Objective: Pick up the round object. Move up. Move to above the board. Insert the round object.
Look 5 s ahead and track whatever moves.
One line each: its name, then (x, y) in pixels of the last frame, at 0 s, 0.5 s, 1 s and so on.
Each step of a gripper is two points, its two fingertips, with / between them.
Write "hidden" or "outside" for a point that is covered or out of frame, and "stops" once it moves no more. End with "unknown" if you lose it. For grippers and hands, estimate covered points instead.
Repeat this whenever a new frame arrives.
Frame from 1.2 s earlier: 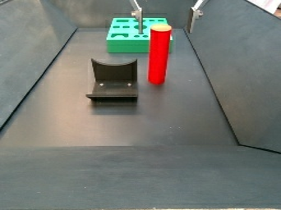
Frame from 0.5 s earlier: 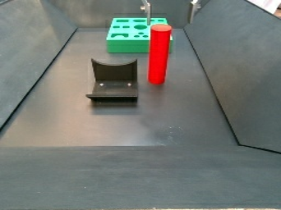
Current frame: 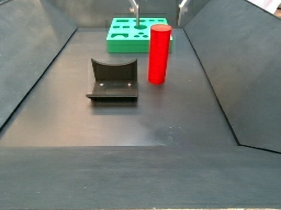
red cylinder: (159, 54) (158, 54) (154, 54) (154, 54) (154, 50) (158, 31) (174, 12) (176, 1) hidden hidden hidden
gripper: (140, 27)/(174, 27) (138, 43)/(170, 43) (147, 42)/(162, 43) (147, 43)/(162, 44) (147, 40)/(161, 40) (151, 18)/(166, 19) outside outside outside outside outside

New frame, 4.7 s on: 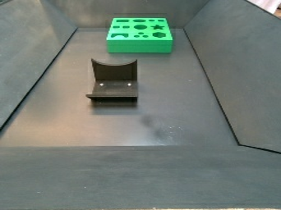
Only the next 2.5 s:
red cylinder: hidden hidden (142, 3) (140, 6) (140, 9) (142, 11)

